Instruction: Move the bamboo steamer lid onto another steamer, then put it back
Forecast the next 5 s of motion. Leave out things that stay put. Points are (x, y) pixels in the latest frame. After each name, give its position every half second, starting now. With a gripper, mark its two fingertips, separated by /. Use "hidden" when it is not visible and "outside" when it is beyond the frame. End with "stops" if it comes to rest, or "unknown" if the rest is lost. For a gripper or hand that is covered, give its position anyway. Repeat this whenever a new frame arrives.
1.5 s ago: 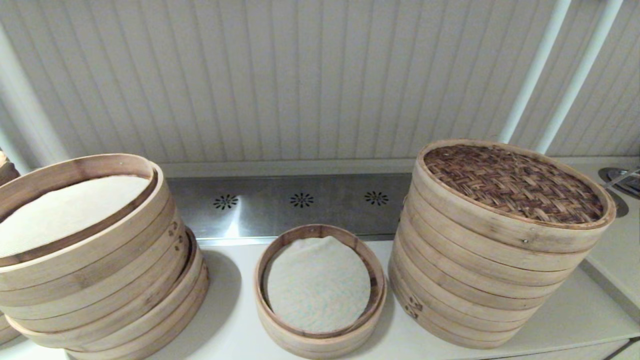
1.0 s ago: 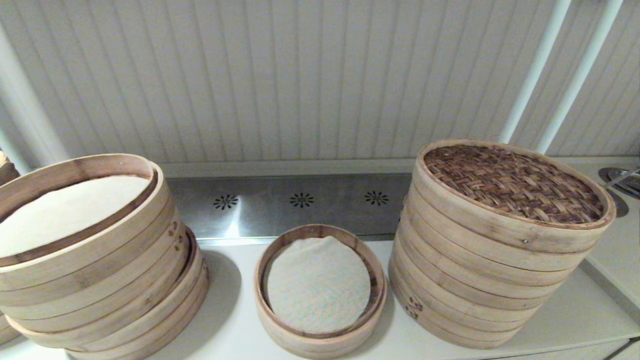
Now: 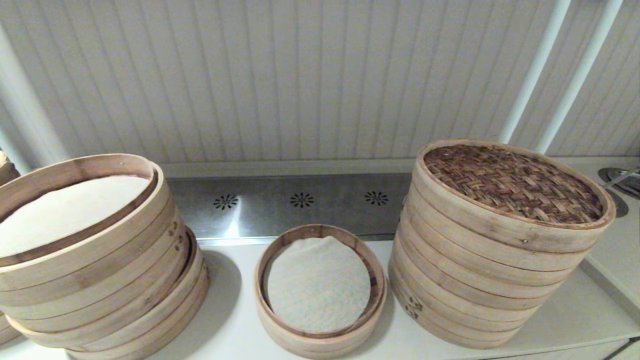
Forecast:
woven bamboo steamer lid: (514, 194) (514, 194) (514, 194) (514, 194) (514, 194) (515, 194) (517, 189) (516, 175) (515, 161) (498, 154) (449, 160)
robot's right gripper: outside (601, 117)/(624, 117) (512, 138)/(559, 135) (486, 156)/(538, 152) (483, 164)/(535, 160) (500, 166)/(510, 165) (503, 160)/(506, 160) (508, 141)/(511, 141) (509, 124)/(512, 124) (488, 110)/(491, 110) (434, 117)/(437, 116)

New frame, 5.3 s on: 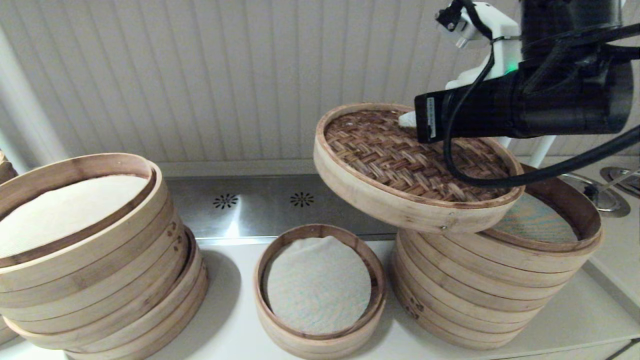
woven bamboo steamer lid: (417, 167) (384, 195) (363, 202) (350, 194) (338, 196) (335, 218) (325, 244) (317, 258) (317, 269) (319, 273) (321, 277)
robot's right gripper: (407, 125)/(410, 125) (367, 158)/(370, 157) (349, 170)/(351, 169) (343, 156)/(346, 155) (334, 157)/(336, 156) (330, 180)/(333, 179) (322, 209)/(324, 208) (315, 224)/(317, 223) (315, 235)/(317, 234) (317, 243)/(319, 242) (319, 243)/(321, 242)

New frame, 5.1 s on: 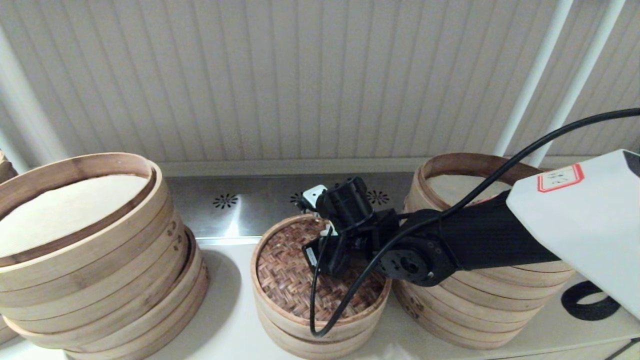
robot's right gripper: (320, 243)/(322, 242) (322, 243)/(324, 242) (319, 247)/(321, 246) (309, 249)/(333, 235) (329, 183)/(365, 168) (440, 104)/(442, 103) (639, 100)/outside (474, 116)/(475, 115) outside outside outside

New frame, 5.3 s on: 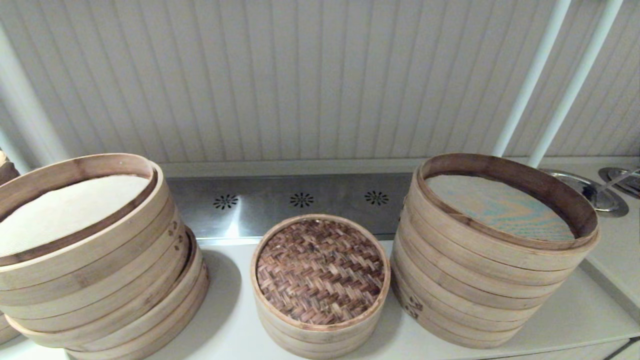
robot's right gripper: outside outside outside outside (509, 65)/(511, 65) (381, 144)/(383, 144) (332, 197)/(362, 190) (323, 226)/(361, 214) (313, 239)/(355, 224) (314, 245)/(358, 229) (315, 245)/(352, 231)

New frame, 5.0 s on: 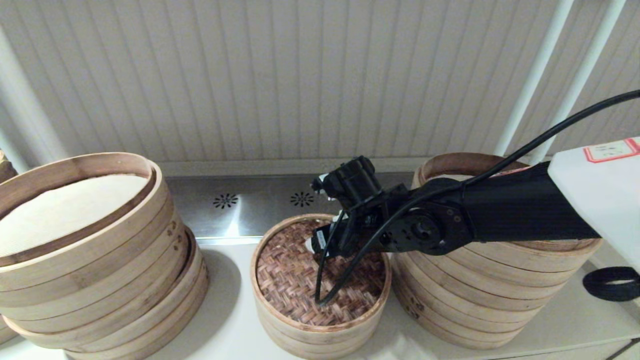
woven bamboo steamer lid: (321, 278) (321, 278) (321, 278) (321, 278) (321, 278) (321, 278) (321, 278) (321, 278) (321, 278) (317, 275) (312, 261)
robot's right gripper: (315, 245)/(352, 231) (331, 239)/(334, 238) (333, 240)/(334, 239) (323, 251)/(347, 241) (315, 263)/(352, 246) (310, 264)/(351, 245) (308, 267)/(349, 247) (319, 261)/(334, 253) (325, 258)/(327, 257) (322, 247)/(323, 247) (320, 231)/(321, 230)

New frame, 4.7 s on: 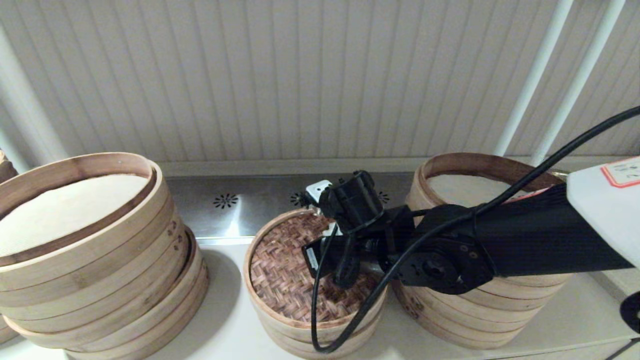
woven bamboo steamer lid: (315, 274) (311, 254) (305, 229) (327, 188) (391, 154) (471, 163) (507, 184) (517, 197) stops
robot's right gripper: (320, 245)/(322, 244) (317, 221)/(319, 220) (313, 192)/(314, 191) (324, 151)/(326, 150) (393, 108)/(395, 108) (475, 124)/(477, 124) (511, 149)/(513, 148) (517, 160)/(519, 160) (514, 161)/(516, 161) (513, 155)/(515, 154) (518, 159)/(520, 159)

